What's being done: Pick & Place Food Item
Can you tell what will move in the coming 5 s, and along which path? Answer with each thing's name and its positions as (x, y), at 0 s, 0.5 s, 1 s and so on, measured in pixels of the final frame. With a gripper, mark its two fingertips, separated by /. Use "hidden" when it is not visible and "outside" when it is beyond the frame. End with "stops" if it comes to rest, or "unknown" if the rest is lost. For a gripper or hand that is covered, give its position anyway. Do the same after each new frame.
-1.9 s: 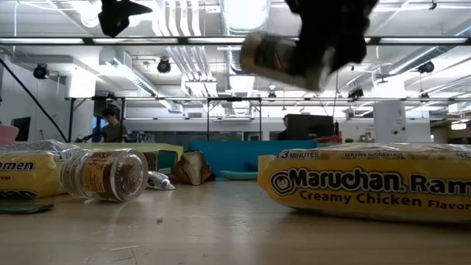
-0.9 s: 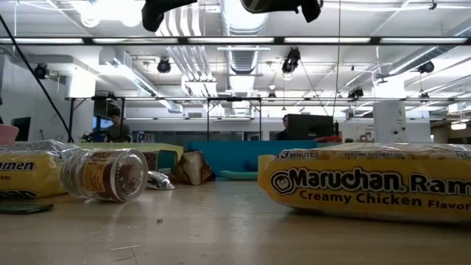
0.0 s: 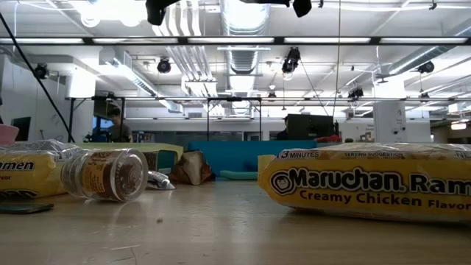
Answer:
spice jar with white and green label: (265, 1) (262, 1) (241, 1) hidden hidden hidden hidden hidden hidden hidden (168, 6)
robot's left gripper: outside outside outside outside outside outside outside outside outside (172, 4)/outside (189, 14)/outside
robot's right gripper: outside outside outside/(223, 1) outside outside outside outside outside outside outside outside

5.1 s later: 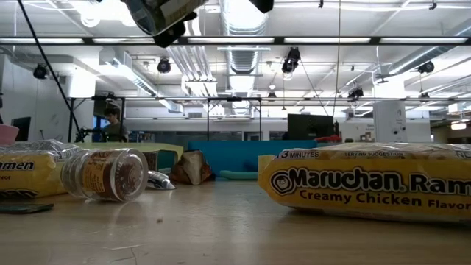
robot's left gripper: (193, 14)/outside (202, 6)/outside (205, 2)/outside (205, 2)/outside outside (204, 2)/outside outside (204, 0)/outside stops
robot's right gripper: outside outside outside outside/(203, 3) outside/(203, 3) outside/(202, 0) outside outside outside outside outside

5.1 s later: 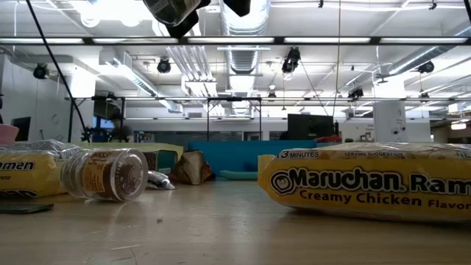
spice jar with white and green label: (175, 2) (177, 2) (177, 2) (179, 3) (217, 18) (263, 38) (320, 67) (329, 93) (327, 117) (325, 142) (319, 147)
robot's left gripper: outside outside outside (209, 1)/outside outside (175, 5)/outside (172, 12)/outside (170, 16)/outside (169, 19)/outside (169, 20)/outside (166, 25)/outside
robot's right gripper: outside outside outside outside outside/(224, 19) (262, 24)/(275, 41) (311, 56)/(324, 63) (335, 98)/(351, 103) (328, 127)/(345, 129) (312, 135)/(328, 136) (307, 139)/(323, 141)

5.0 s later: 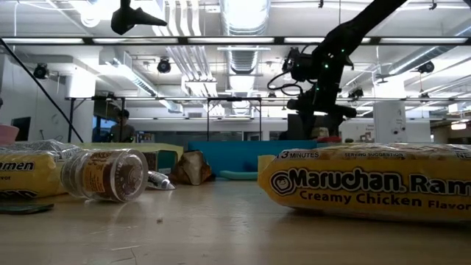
robot's left gripper: (166, 25)/outside (166, 25)/outside (166, 26)/outside (167, 39)/(177, 5) (168, 45)/(176, 15) (171, 52)/(178, 21) (171, 51)/(177, 19) (171, 51)/(177, 17) (171, 50)/(177, 17) (168, 51)/(179, 13) (187, 52)/(203, 14)
robot's right gripper: (307, 139)/(323, 141) (302, 139)/(323, 141) (307, 109)/(326, 113) (333, 68)/(333, 80) (392, 101)/(375, 110) (395, 152)/(368, 150) (391, 179)/(372, 174) (391, 193)/(380, 189) (384, 190)/(383, 190) (360, 132)/(360, 132) (287, 55)/(287, 56)

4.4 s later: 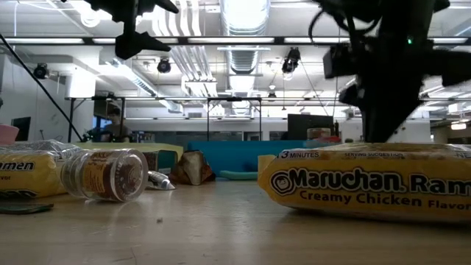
gray plastic fork: hidden hidden hidden (262, 49) (257, 47) (252, 45) (249, 44) (252, 36) (249, 42) (190, 52) (149, 80)
robot's left gripper: (169, 50)/(178, 13) (177, 52)/(194, 16) (214, 53)/(228, 13) (218, 53)/(231, 14) (226, 44)/(232, 24) (228, 38)/(231, 27) (229, 35)/(232, 23) (229, 29)/(230, 24) (228, 33)/(229, 28) (187, 47)/(188, 43) (124, 77)/(127, 75)
robot's right gripper: (369, 149)/(369, 149) (302, 67)/(302, 67) (275, 54)/(275, 54) (262, 49)/(262, 49) (252, 47)/(252, 47) (252, 47)/(252, 47) (252, 48)/(252, 48) (252, 36)/(252, 37) (252, 30)/(254, 36) (259, 7)/(266, 23) (267, 10)/(273, 24)

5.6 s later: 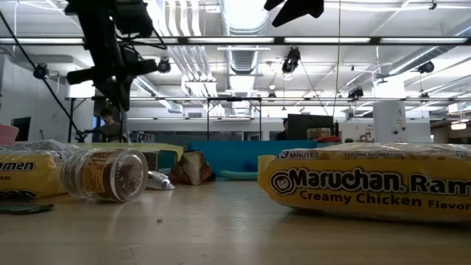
gray plastic fork: (124, 128) (114, 130) (108, 138) (116, 144) (122, 149) hidden hidden hidden hidden hidden hidden
robot's left gripper: (123, 110)/(126, 110) (114, 111)/(117, 111) (111, 124)/(113, 124) (119, 130)/(121, 131) (129, 139)/(131, 140) (131, 144)/(133, 145) (133, 147)/(137, 148) (129, 153)/(135, 154) stops
robot's right gripper: (268, 10)/(275, 25) (275, 14)/(281, 29) (275, 14)/(281, 29) (276, 11)/(281, 27) (277, 9)/(283, 26) (277, 8)/(283, 25) stops

